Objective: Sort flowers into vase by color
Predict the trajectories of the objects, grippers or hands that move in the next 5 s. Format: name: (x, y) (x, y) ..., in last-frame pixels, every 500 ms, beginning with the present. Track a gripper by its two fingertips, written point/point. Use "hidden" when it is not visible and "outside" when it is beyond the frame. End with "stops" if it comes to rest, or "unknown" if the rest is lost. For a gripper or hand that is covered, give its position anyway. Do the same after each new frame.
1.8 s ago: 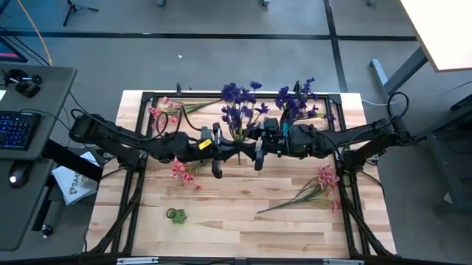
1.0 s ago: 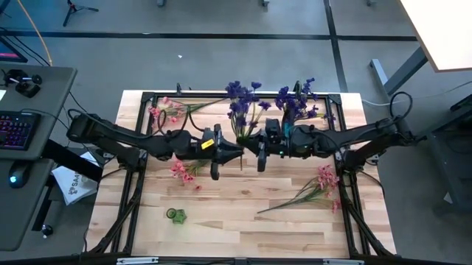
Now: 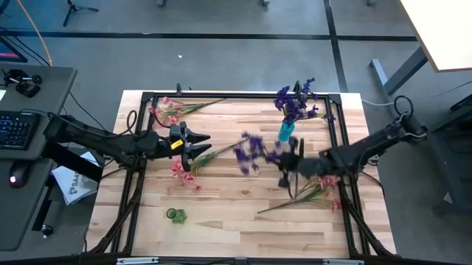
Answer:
purple flower bunch: (262, 155) (266, 135) (270, 115) (274, 96) (281, 88) (292, 80) (284, 82) (286, 82) (294, 80) (300, 80) (294, 80)
purple flower bunch: (296, 105) (298, 104) (299, 102) (301, 101) (303, 102) (308, 102) (307, 103) (304, 104) (304, 105) (307, 106) (299, 106)
robot's left gripper: (210, 138)/(211, 145) (210, 138)/(211, 145) (210, 137)/(211, 145) (210, 138)/(211, 145) (210, 138)/(211, 145) (210, 138)/(211, 145) (210, 138)/(211, 145) (209, 136)/(210, 144) (203, 130)/(205, 137) stops
robot's right gripper: (265, 158)/(265, 158) (273, 121)/(273, 121) (274, 113)/(274, 113) (277, 108)/(277, 108) (282, 102)/(282, 102) (288, 100)/(288, 100) (281, 103)/(281, 103) (283, 102)/(283, 102) (287, 103)/(287, 103) (290, 105)/(290, 105) (283, 106)/(283, 106)

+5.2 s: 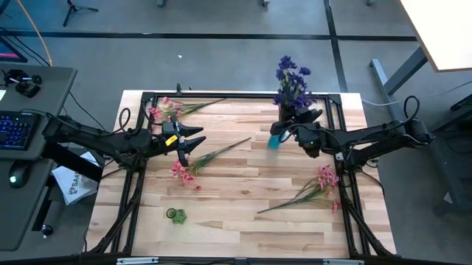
purple flower bunch: (291, 80) (283, 83) (269, 101) (270, 117) (270, 138) (264, 148) (271, 147) (289, 144) (261, 133) (253, 126) (253, 121)
purple flower bunch: (292, 105) (287, 105) (281, 108) stops
robot's left gripper: (203, 130)/(206, 137) (203, 130)/(206, 137) (204, 130)/(206, 137) (204, 130)/(206, 138) (203, 129)/(206, 137) (202, 126)/(205, 133) (200, 123)/(204, 130) (199, 120)/(203, 127) (198, 116)/(203, 124) stops
robot's right gripper: (281, 105)/(281, 105) (273, 106)/(273, 106) (258, 122)/(258, 122) (264, 138)/(264, 138) (280, 162)/(280, 162) (258, 156)/(258, 156) (271, 162)/(271, 162) (277, 148)/(277, 148) (260, 133)/(260, 133) (258, 130)/(258, 130) (260, 126)/(260, 126)

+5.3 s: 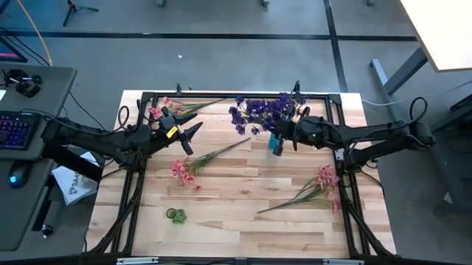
purple flower bunch: (253, 117) (256, 110) (260, 101) (261, 93) (266, 90) (263, 101) (252, 113) (241, 123) (235, 126) stops
purple flower bunch: (280, 110) (284, 108) (290, 106) (289, 105) (285, 106) stops
robot's left gripper: (198, 115)/(202, 122) (198, 115)/(202, 122) (197, 114)/(202, 121) (192, 109)/(197, 116) (189, 107)/(194, 114) (193, 108)/(197, 115) (220, 128)/(221, 139) (239, 127)/(240, 141) (241, 133)/(240, 148) (246, 138)/(246, 146) (246, 141)/(246, 142)
robot's right gripper: (261, 124)/(261, 124) (263, 119)/(263, 119) (265, 114)/(265, 114) (264, 110)/(264, 110) (267, 108)/(267, 108) (257, 113)/(257, 113) (245, 130)/(245, 130) (237, 144)/(237, 144) (232, 146)/(232, 146) stops

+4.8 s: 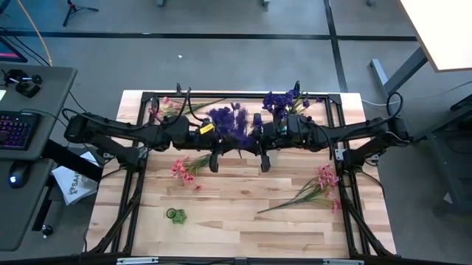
purple flower bunch: (232, 126) (232, 124) (211, 107) (217, 100) (243, 98) (256, 96) (259, 98) (261, 101) (263, 104) stops
purple flower bunch: (283, 106) (283, 106) (283, 106) (283, 106) (283, 106) (284, 106) (284, 104) (283, 103) (286, 98) stops
blue glass vase: (277, 134) (277, 134) (277, 134) (277, 134) (277, 134) (277, 134) (276, 131) (274, 129) (275, 125) stops
robot's left gripper: (246, 141)/(246, 142) (246, 140)/(246, 140) (222, 115)/(222, 115) (235, 117)/(235, 117) (263, 108)/(263, 108) (273, 109)/(273, 109) stops
robot's right gripper: (232, 146)/(232, 146) (232, 144)/(232, 144) (245, 133)/(246, 120) (275, 117)/(278, 102) (278, 116)/(282, 102) (278, 115)/(282, 101) (278, 115)/(282, 102) (278, 115)/(282, 101) (278, 114)/(282, 101) (315, 66)/(317, 65) (323, 74)/(323, 74)

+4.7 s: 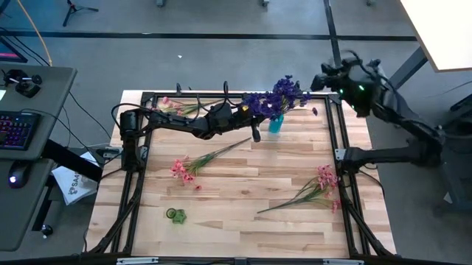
purple flower bunch: (288, 96) (288, 96) (286, 96) (282, 98) (281, 106) (280, 110) (278, 112) (275, 112) stops
blue glass vase: (276, 123) (276, 123) (276, 122) (274, 123) (269, 130) (266, 134) (264, 134) (261, 132) stops
robot's left gripper: (273, 112)/(273, 112) (273, 111)/(273, 111) (272, 110)/(272, 110) (272, 110)/(272, 110) (273, 117)/(273, 117) (272, 123)/(272, 123) (269, 125)/(269, 125) (266, 122)/(268, 126) (257, 119)/(260, 130) (220, 126)/(225, 136) (201, 151)/(206, 161)
robot's right gripper: (322, 64)/(322, 64) (310, 92)/(310, 93) (284, 105)/(284, 105) (275, 113)/(275, 113) (268, 123)/(268, 123) (264, 122)/(264, 122) (264, 120)/(264, 120) (264, 119)/(264, 119) (266, 113)/(266, 113) (279, 108)/(279, 108) (288, 126)/(288, 126)

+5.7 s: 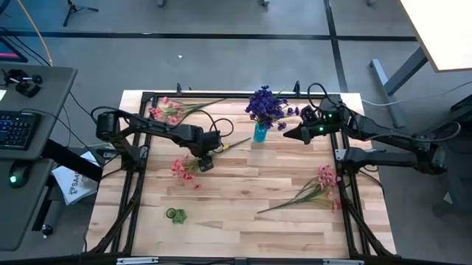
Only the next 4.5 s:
pink flower bunch: (198, 163) (190, 163) (188, 165) (188, 165) (187, 163) (187, 155) (188, 136) (190, 116) (211, 148) (232, 184)
robot's left gripper: (202, 153)/(205, 162) (198, 159)/(198, 160) (201, 156)/(201, 156) (201, 147)/(201, 147) (203, 148)/(203, 148) (202, 146)/(202, 146) (203, 138)/(204, 138) (180, 113)/(181, 113) (171, 114)/(173, 116) (191, 124)/(189, 126)
robot's right gripper: (283, 135)/(283, 135) (277, 137)/(277, 137) (278, 148)/(278, 148) (249, 164)/(247, 160) (219, 141)/(219, 128) (209, 131)/(207, 121) (208, 124)/(208, 123) (222, 111)/(222, 111) (261, 140)/(261, 140) (271, 194)/(271, 194)

